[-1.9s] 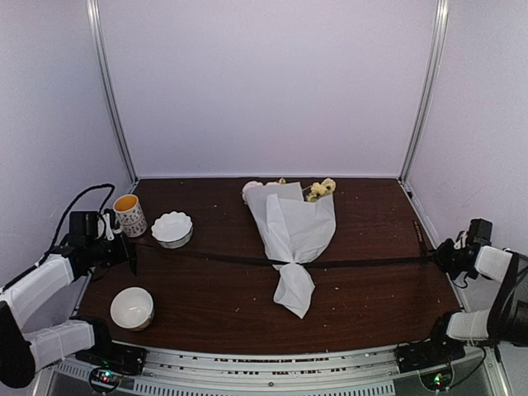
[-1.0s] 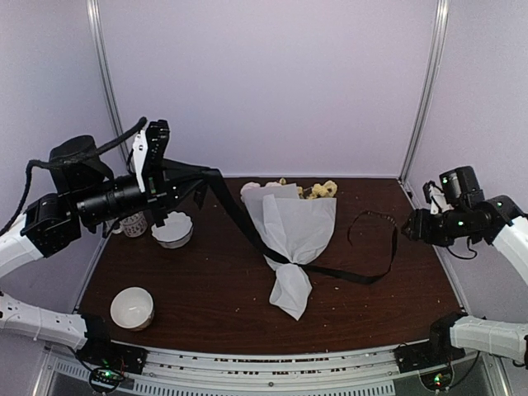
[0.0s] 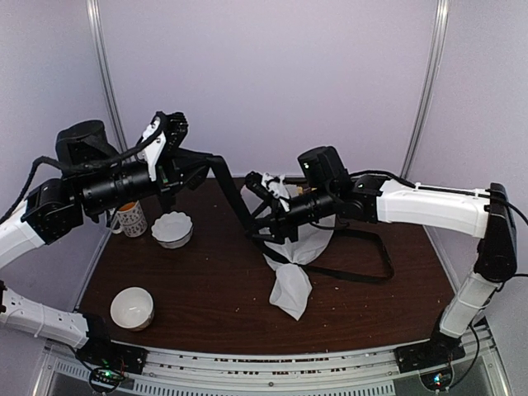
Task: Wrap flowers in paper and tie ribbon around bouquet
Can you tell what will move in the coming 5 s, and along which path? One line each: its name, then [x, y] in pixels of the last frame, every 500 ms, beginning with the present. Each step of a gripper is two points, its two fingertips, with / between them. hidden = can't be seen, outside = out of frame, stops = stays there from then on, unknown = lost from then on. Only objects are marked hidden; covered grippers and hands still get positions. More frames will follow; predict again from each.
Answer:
black ribbon: [289, 262] [300, 264] [310, 266] [319, 264] [320, 264] [322, 264] [323, 264] [312, 255] [297, 244] [282, 232] [263, 250]
robot's left gripper: [212, 159]/[213, 159] [194, 185]/[194, 185] [238, 298]/[238, 324] [253, 226]/[261, 250] [274, 228]/[277, 242] [280, 233]/[280, 233] [281, 241]/[281, 242] [278, 247]/[278, 247] [276, 245]/[276, 246] [281, 253]/[281, 253] [280, 257]/[280, 257]
robot's right gripper: [246, 235]/[249, 221] [247, 224]/[247, 224] [264, 221]/[264, 221] [264, 220]/[264, 220] [264, 217]/[264, 217] [268, 221]/[276, 207] [380, 220]/[400, 219] [377, 247]/[396, 246] [380, 231]/[380, 231] [255, 164]/[256, 163] [249, 194]/[275, 181]

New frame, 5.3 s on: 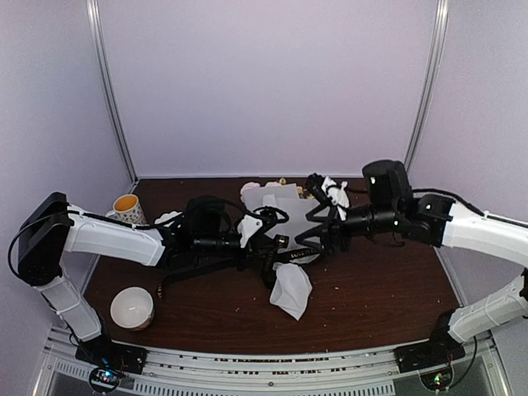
black ribbon: [250, 264] [250, 264] [251, 261] [252, 261] [252, 261] [253, 260] [255, 259] [257, 259] [266, 253] [281, 243] [284, 240]
robot's left gripper: [279, 247]/[279, 247] [280, 250]/[280, 251] [268, 239]/[276, 260] [187, 252]/[206, 262] [165, 275]/[182, 284] [182, 267]/[182, 267] [264, 238]/[265, 246] [164, 271]/[182, 281] [173, 277]/[173, 277] [286, 218]/[286, 218] [383, 261]/[383, 261]
robot's right gripper: [296, 240]/[306, 218] [275, 257]/[284, 229] [279, 238]/[279, 238] [277, 237]/[277, 237] [278, 240]/[278, 240] [280, 240]/[280, 240] [281, 225]/[281, 225] [280, 228]/[280, 228] [282, 230]/[282, 230] [280, 214]/[280, 214] [286, 219]/[286, 219]

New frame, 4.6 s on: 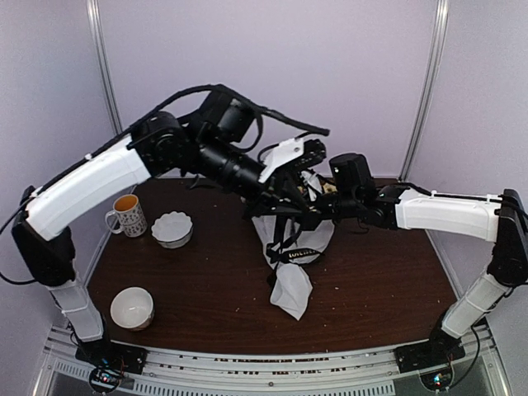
white paper-wrapped bouquet: [292, 235] [292, 235] [286, 240] [260, 261] [259, 269] [259, 271] [259, 271] [259, 271] [262, 271] [281, 264] [293, 257]
black ribbon: [283, 242] [284, 240] [266, 253] [230, 275] [233, 270] [235, 277] [237, 287] [239, 298] [248, 300] [281, 295] [300, 289]
robot's left gripper: [309, 214]/[309, 215] [372, 251]/[372, 252] [209, 178]/[209, 179] [209, 179]/[210, 180] [220, 181]/[220, 181] [296, 232]/[296, 233] [322, 284]/[311, 322] [231, 261]/[238, 285] [204, 283]/[211, 291] [261, 286]/[268, 297] [259, 279]/[268, 300]
robot's right gripper: [280, 212]/[280, 212] [288, 220]/[288, 220] [275, 240]/[276, 240] [233, 280]/[233, 280] [256, 243]/[256, 243] [260, 237]/[260, 237] [262, 242]/[262, 242] [263, 244]/[263, 243] [265, 247]/[265, 247] [275, 241]/[275, 241] [287, 231]/[287, 231]

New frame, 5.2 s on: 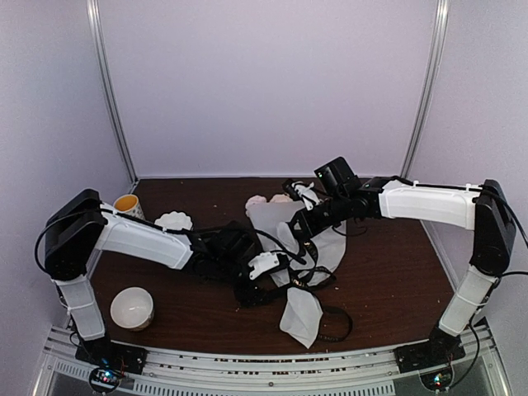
black ribbon: [308, 287] [314, 287] [311, 286] [309, 287] [307, 288] [305, 289] [303, 290] [301, 292] [297, 296] stops
robot's left gripper: [265, 280]/[271, 302] [277, 299]/[277, 299] [254, 306]/[254, 306] [235, 310]/[235, 311] [224, 315]/[224, 315] [222, 314]/[225, 317] [235, 267]/[246, 287] [287, 251]/[296, 272] [296, 263]/[298, 271] [292, 271]/[292, 271] [261, 279]/[264, 291]
robot's right gripper: [287, 231]/[287, 231] [290, 228]/[290, 228] [289, 231]/[290, 231] [292, 252]/[305, 244] [326, 248]/[342, 241] [328, 270]/[338, 266] [329, 271]/[330, 271] [312, 292]/[313, 292] [311, 297]/[318, 292] [323, 261]/[329, 258] [308, 283]/[312, 280]

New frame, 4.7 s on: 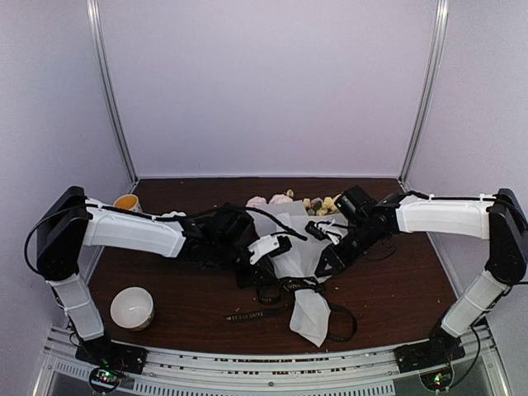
black ribbon: [295, 297] [295, 297] [295, 297] [297, 295] [299, 292] [302, 286] [306, 282] [306, 280] stops
robot's left gripper: [274, 276]/[275, 282] [258, 281]/[263, 298] [263, 283]/[268, 298] [262, 289]/[264, 296] [262, 292]/[262, 293] [256, 288]/[256, 288] [249, 284]/[249, 285] [235, 282]/[235, 282] [232, 283]/[233, 283] [230, 285]/[232, 287] [211, 237]/[229, 258]
robot's right gripper: [317, 274]/[320, 272] [305, 288]/[308, 284] [304, 291]/[308, 285] [307, 282]/[308, 281] [310, 276]/[310, 276] [330, 257]/[330, 257] [368, 285]/[368, 285] [369, 281]/[369, 281] [371, 280]/[371, 280] [370, 279]/[375, 280] [381, 203]/[406, 206]

